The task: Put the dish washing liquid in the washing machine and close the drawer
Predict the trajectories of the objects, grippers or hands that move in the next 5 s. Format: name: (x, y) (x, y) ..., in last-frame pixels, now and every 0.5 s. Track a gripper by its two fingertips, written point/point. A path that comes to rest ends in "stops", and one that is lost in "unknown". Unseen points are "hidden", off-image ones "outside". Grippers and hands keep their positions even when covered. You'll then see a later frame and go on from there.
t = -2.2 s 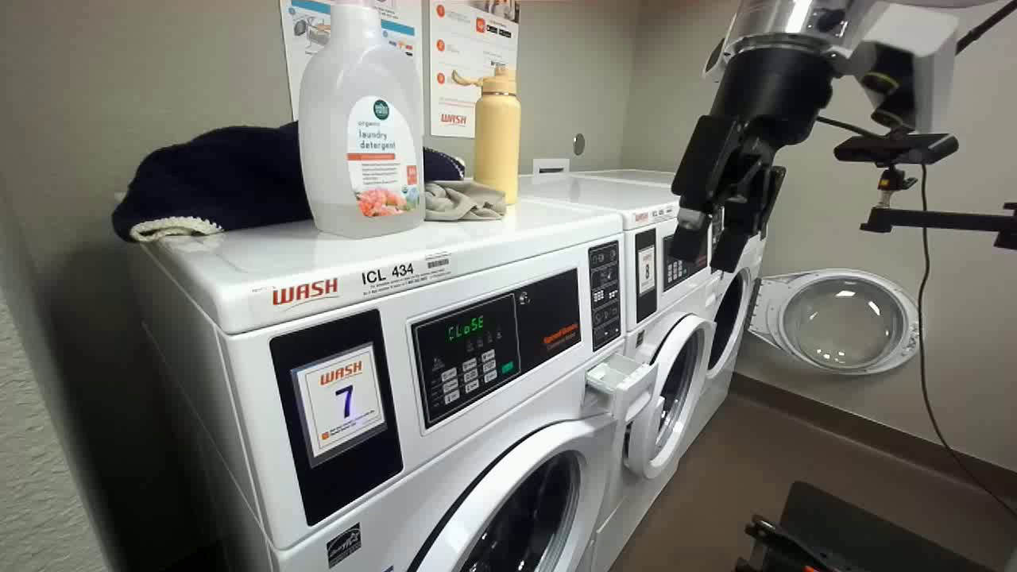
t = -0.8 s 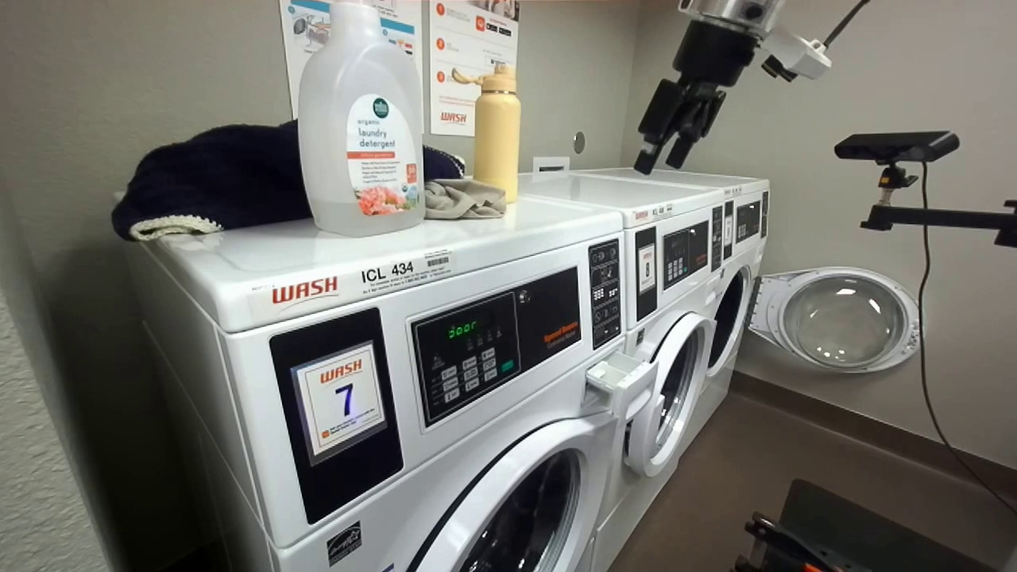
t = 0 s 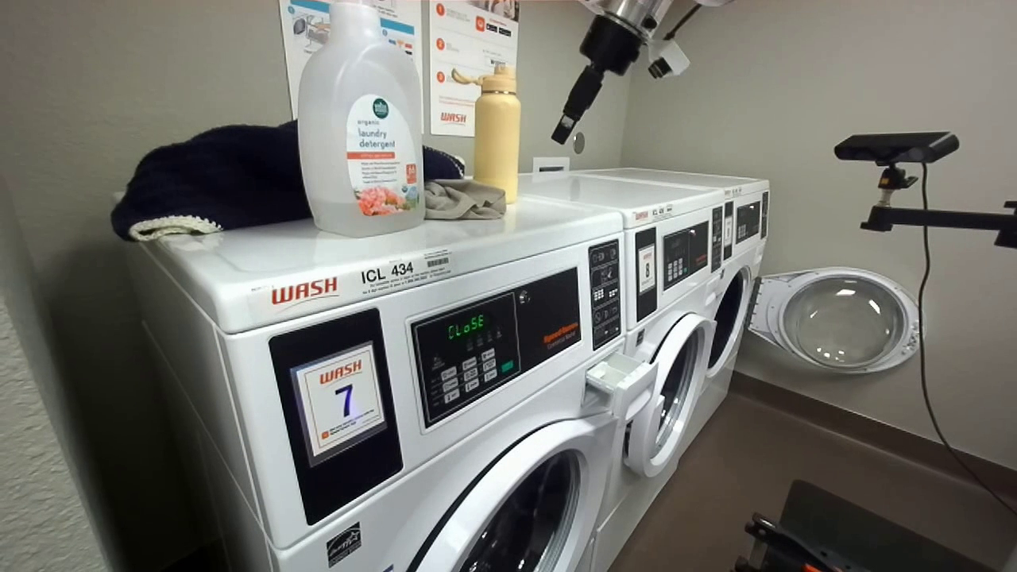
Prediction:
translucent laundry detergent bottle: (361, 129) (361, 129) (361, 129) (361, 129) (361, 129) (361, 129) (362, 129) (362, 129) (360, 128) (358, 127) (340, 110)
gripper: (563, 136)/(559, 143) (509, 144)/(504, 152) (468, 124)/(461, 131) (456, 112)/(448, 119) (449, 124)/(442, 131) (447, 120)/(439, 129) (431, 106)/(419, 121) (417, 110)/(403, 125) (404, 117)/(396, 128) (388, 121)/(384, 125) (373, 114)/(369, 117)

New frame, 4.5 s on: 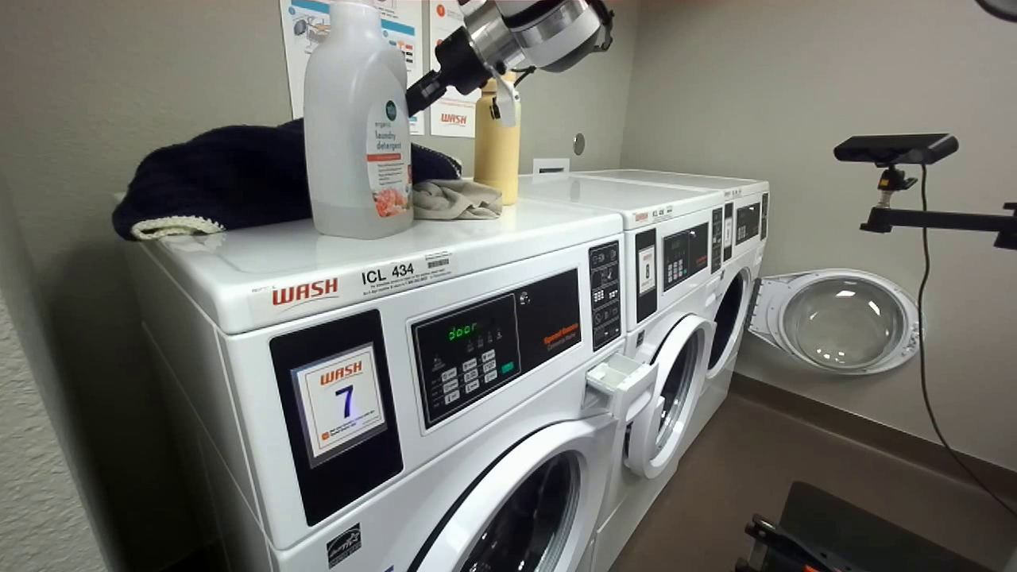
translucent laundry detergent bottle: (358, 127) (338, 109) (319, 91) (305, 68) (347, 45) (454, 63) (551, 98) (618, 132) (686, 167) (706, 199) (709, 224)
gripper: (387, 121)/(383, 125) (371, 113)/(368, 116) (340, 90)/(334, 93) (354, 43)/(346, 46) (394, 6)/(382, 8) (497, 23)/(487, 26) (614, 42)/(609, 46) (683, 80)/(680, 84) (700, 140)/(697, 144) (721, 180)/(717, 184) (714, 195)/(709, 199)

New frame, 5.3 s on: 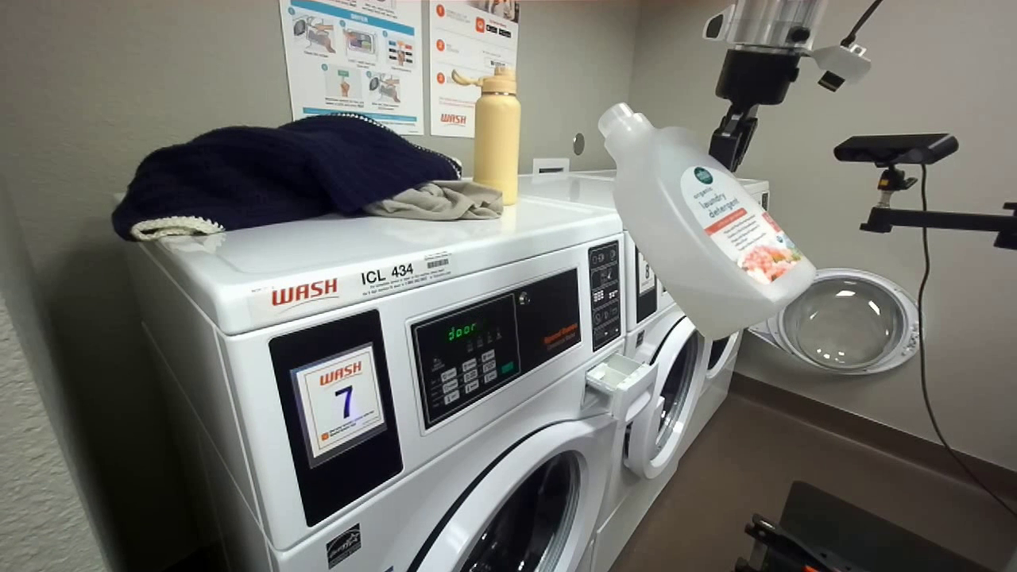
translucent laundry detergent bottle: (709, 227) (736, 267) (772, 305) (773, 319) (754, 319) (724, 313) (740, 313) (771, 312) (776, 323) (766, 324) (759, 311)
gripper: (714, 199)/(710, 203) (741, 236)/(737, 240) (780, 277)/(775, 281) (793, 299)/(787, 302) (768, 296)/(763, 298) (738, 291)/(732, 293) (744, 298)/(739, 298) (777, 298)/(771, 297) (786, 316)/(779, 315) (768, 332)/(760, 329) (766, 330)/(757, 325)

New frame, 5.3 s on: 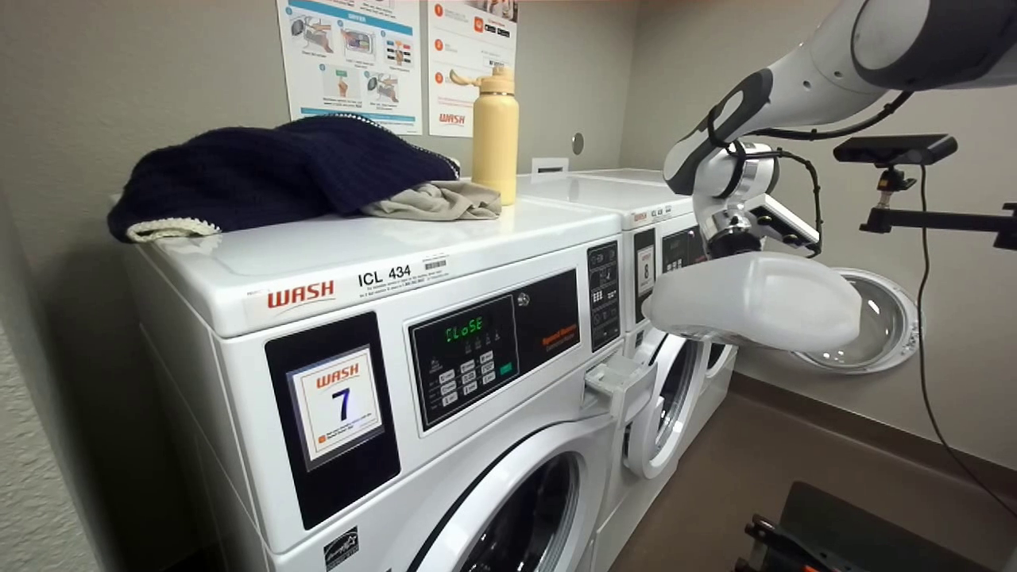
translucent laundry detergent bottle: (755, 304) (752, 305) (753, 305) (759, 304) (757, 303) (751, 302) (748, 297) (744, 292) (737, 257) (727, 187) (651, 149)
gripper: (768, 332)/(759, 326) (767, 338)/(757, 332) (769, 340)/(759, 334) (778, 341)/(767, 335) (779, 342)/(767, 336) (775, 341)/(763, 335) (767, 329)/(756, 324) (754, 300)/(745, 298) (742, 252)/(736, 250) (725, 177)/(722, 176) (657, 119)/(654, 121)

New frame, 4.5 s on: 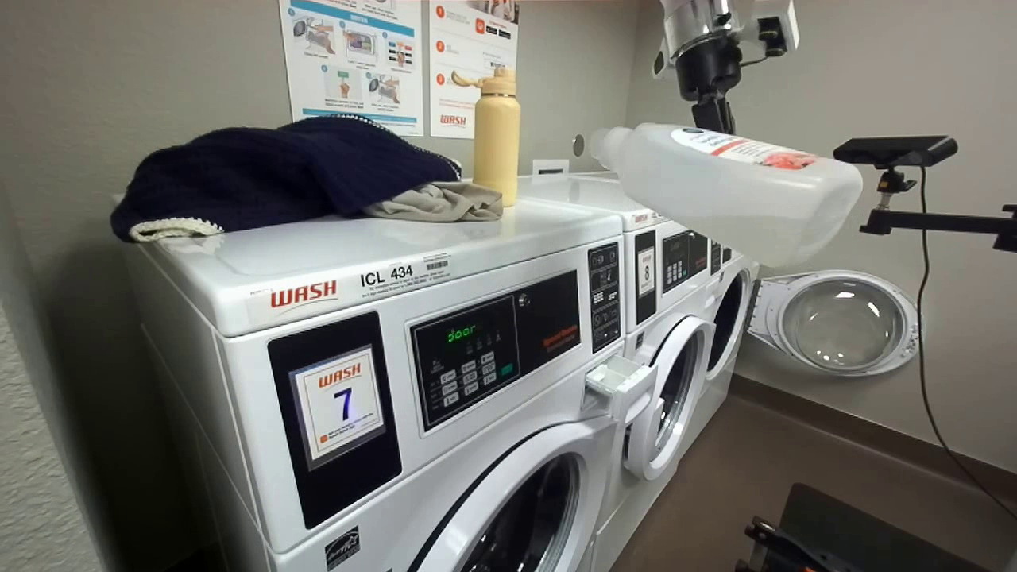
translucent laundry detergent bottle: (733, 189) (656, 152) (579, 115) (549, 95) (568, 106) (589, 122) (581, 127) (572, 132) (562, 135) stops
gripper: (727, 182)/(724, 181) (662, 122)/(659, 123) (600, 96)/(595, 99) (574, 76)/(568, 79) (607, 92)/(600, 94) (629, 114)/(622, 117) (625, 120)/(618, 123) (611, 121)/(604, 124) (606, 118)/(594, 123) (627, 103)/(599, 111) (673, 106)/(650, 112)

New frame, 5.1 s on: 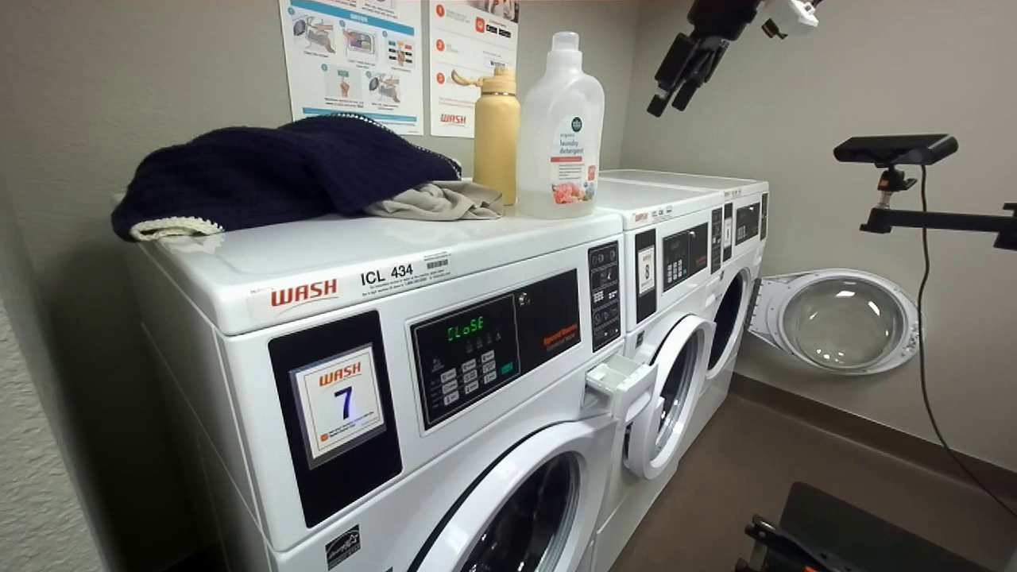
white detergent drawer: (620, 384) (620, 384) (620, 384) (620, 384) (620, 384) (620, 384) (618, 384) (615, 383) (612, 382) (602, 379) (596, 377)
gripper: (677, 109)/(655, 114) (691, 186)/(675, 196) (708, 257)/(699, 276) (720, 295)/(713, 318) (724, 274)/(716, 295) (719, 340)/(714, 362) (699, 371)/(700, 398) (669, 390)/(672, 419) (653, 383)/(658, 413) (641, 372)/(644, 405) (629, 354)/(635, 391)

